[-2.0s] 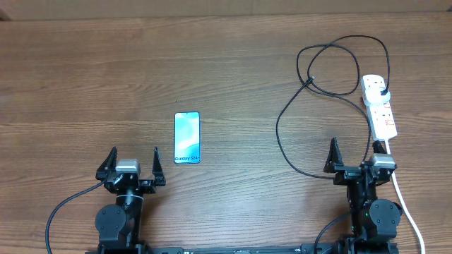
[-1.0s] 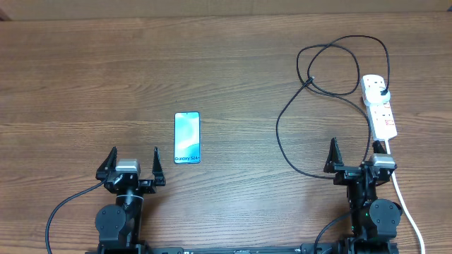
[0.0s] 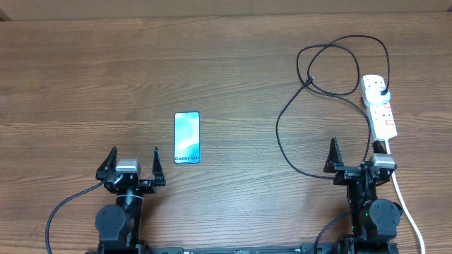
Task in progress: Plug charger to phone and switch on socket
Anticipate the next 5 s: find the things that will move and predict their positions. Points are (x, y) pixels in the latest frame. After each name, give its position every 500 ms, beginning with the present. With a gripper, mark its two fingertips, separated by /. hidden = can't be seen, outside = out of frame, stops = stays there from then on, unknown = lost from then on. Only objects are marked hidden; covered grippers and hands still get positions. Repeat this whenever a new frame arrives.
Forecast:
robot's left gripper: (116, 149)/(155, 149) (116, 149)/(155, 149) (116, 149)/(155, 149) (116, 149)/(155, 149) (116, 149)/(155, 149) (116, 149)/(155, 149) (118, 153)/(157, 154) (112, 153)/(153, 153) (115, 139)/(155, 140) (118, 129)/(159, 131) (136, 130)/(174, 138)

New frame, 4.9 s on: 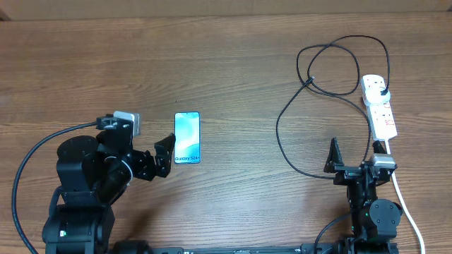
robot's left gripper: (135, 130)/(173, 137) (137, 128)/(174, 134) (138, 127)/(174, 131) (134, 124)/(171, 127) (143, 122)/(182, 122) (159, 121)/(198, 119) (163, 119)/(201, 117) (163, 120)/(200, 117) (163, 121)/(200, 117) (170, 125)/(204, 120) (177, 133)/(209, 129)

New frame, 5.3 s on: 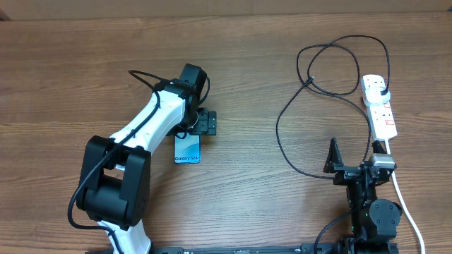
robot's left gripper: (177, 132)/(209, 131) (174, 133)/(206, 133) (172, 132)/(204, 132) (172, 136)/(204, 136) (173, 140)/(204, 140) (173, 142)/(204, 141) (172, 141)/(204, 140) (174, 141)/(202, 140) (176, 140)/(200, 139) (177, 141)/(201, 140) (181, 149)/(205, 147)

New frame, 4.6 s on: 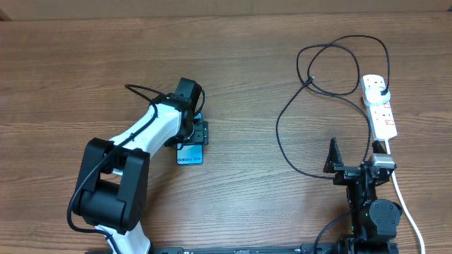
Galaxy smartphone with blue screen: (190, 139) (193, 145) (194, 144) (196, 143) (196, 144) (196, 147) (209, 152) (227, 155) (236, 155) (240, 154) (240, 154)
robot's left gripper: (179, 141)/(202, 140) (182, 148)/(205, 146) (185, 147)/(209, 145) (185, 147)/(209, 145) (185, 148)/(209, 146) (184, 151)/(208, 149) (197, 157)/(220, 153) (220, 160)/(239, 153) (230, 161)/(246, 150) (233, 161)/(248, 149) (234, 162)/(249, 148)

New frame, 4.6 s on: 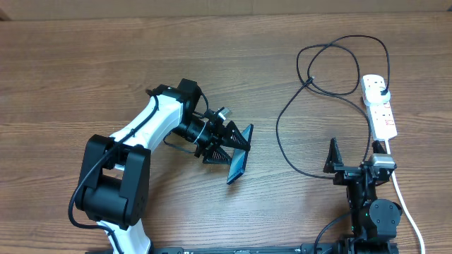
Galaxy smartphone with blue screen: (240, 154) (240, 154) (241, 154) (236, 151) (229, 145) (229, 145) (230, 144) (230, 144) (230, 143) (231, 139) (232, 135)
robot's left gripper: (234, 161)/(249, 148) (234, 162)/(249, 149) (235, 162)/(249, 148) (228, 156)/(242, 140) (224, 154)/(237, 137) (224, 154)/(237, 137) (225, 153)/(237, 135) (225, 152)/(237, 135) (225, 151)/(237, 134) (226, 150)/(238, 133) (228, 144)/(239, 125)
robot's right gripper: (335, 140)/(374, 142) (335, 140)/(374, 142) (335, 140)/(374, 142) (335, 140)/(374, 142) (335, 140)/(374, 142) (335, 140)/(374, 142) (332, 139)/(369, 139) (312, 148)/(324, 147) (304, 161)/(318, 167) (310, 164)/(324, 170) (306, 153)/(320, 163)

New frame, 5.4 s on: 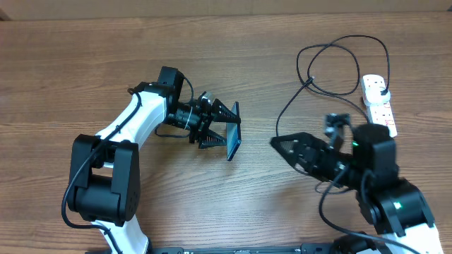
Galaxy smartphone with blue screen: (234, 131) (234, 131) (234, 130) (234, 130) (234, 130) (234, 130) (233, 129) (232, 128) (233, 129) (246, 129) (261, 128)
robot's left gripper: (229, 140)/(239, 121) (229, 139)/(239, 120) (229, 139)/(240, 120) (229, 139)/(240, 120) (229, 139)/(240, 120) (229, 139)/(240, 120) (229, 139)/(240, 120) (228, 138)/(239, 119) (227, 140)/(240, 115) (203, 137)/(214, 110) (181, 135)/(196, 121)
robot's right gripper: (274, 142)/(293, 153) (249, 156)/(269, 163) (243, 156)/(272, 159) (229, 148)/(264, 153) (226, 140)/(250, 145) (228, 139)/(241, 142) (232, 141)/(235, 141) (235, 141)/(235, 141) (234, 142)/(235, 142) (268, 141)/(268, 141) (264, 135)/(264, 135)

